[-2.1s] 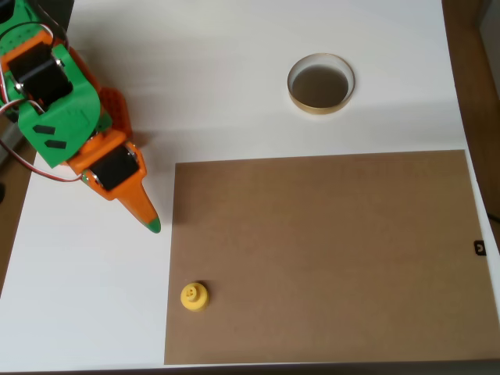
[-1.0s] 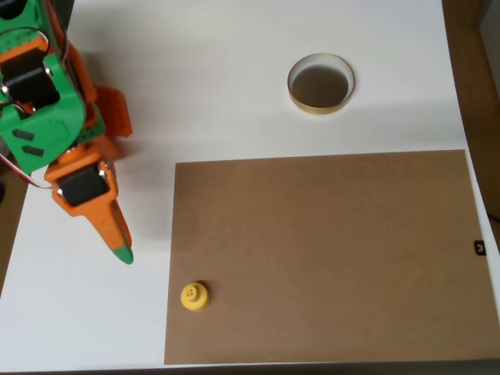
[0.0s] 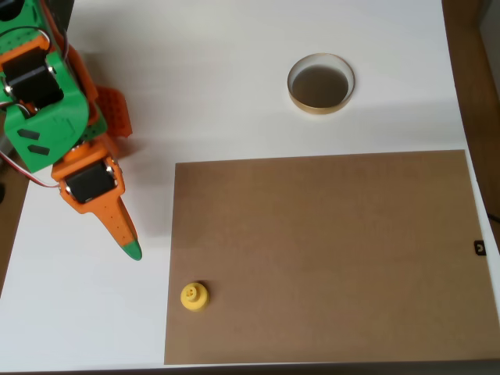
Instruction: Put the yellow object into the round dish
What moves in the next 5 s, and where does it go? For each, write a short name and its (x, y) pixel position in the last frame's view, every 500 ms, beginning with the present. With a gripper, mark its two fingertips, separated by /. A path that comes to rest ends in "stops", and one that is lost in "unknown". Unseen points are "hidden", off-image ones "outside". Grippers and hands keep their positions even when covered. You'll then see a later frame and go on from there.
gripper: (137, 248)/(139, 257) (137, 248)/(139, 257) (135, 249)/(137, 259) (135, 249)/(137, 259) (135, 249)/(137, 259) (135, 249)/(137, 259) (135, 249)/(137, 259) (138, 248)/(141, 258) (131, 251)/(137, 265) (150, 243)/(168, 261) (163, 249)/(190, 273)

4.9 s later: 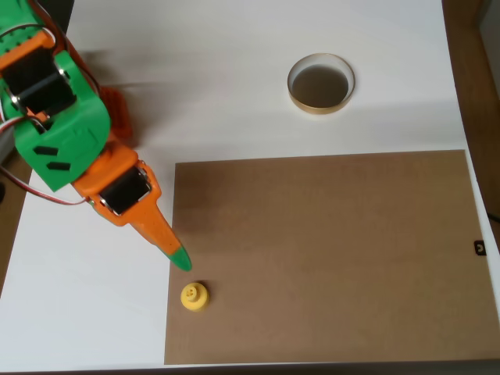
yellow plastic peg: (195, 297) (195, 297) (195, 297) (195, 297) hidden hidden (208, 248) (240, 173) (257, 115) (276, 87) (296, 66)
gripper: (161, 247)/(186, 270) (173, 256)/(204, 286) (182, 277)/(213, 310) (185, 279)/(213, 308) (185, 284)/(199, 299) (184, 284)/(196, 296) (204, 245)/(219, 253) (238, 173)/(255, 173) (247, 117)/(263, 113) (266, 92)/(281, 87) (287, 75)/(301, 69)

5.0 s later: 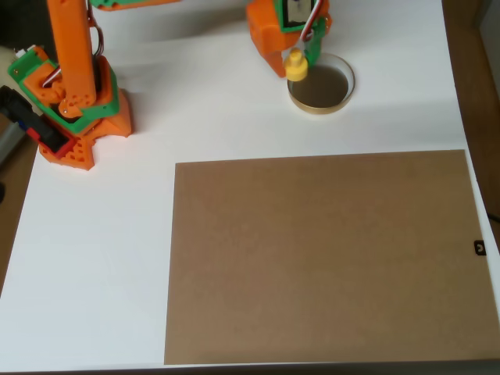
yellow plastic peg: (296, 66) (312, 77) (323, 68) (320, 75) stops
gripper: (287, 75)/(301, 69) (302, 84)/(316, 78) (313, 77)/(326, 71) (305, 80)/(337, 67) (280, 75)/(313, 60) (261, 88)/(302, 70) (216, 167)/(259, 164) (161, 226)/(182, 237) (137, 242)/(152, 255) (144, 242)/(159, 254) (147, 242)/(153, 248)

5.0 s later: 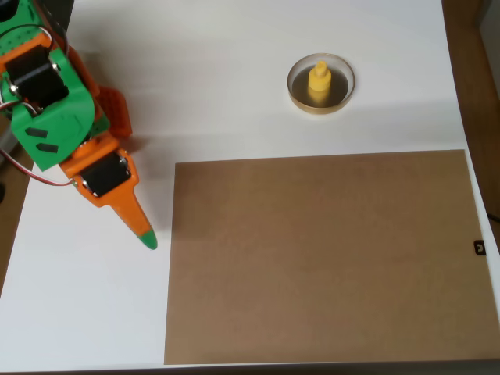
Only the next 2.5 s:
gripper: (147, 242)/(153, 248) (131, 251)/(132, 252) (123, 255)/(123, 257) stops

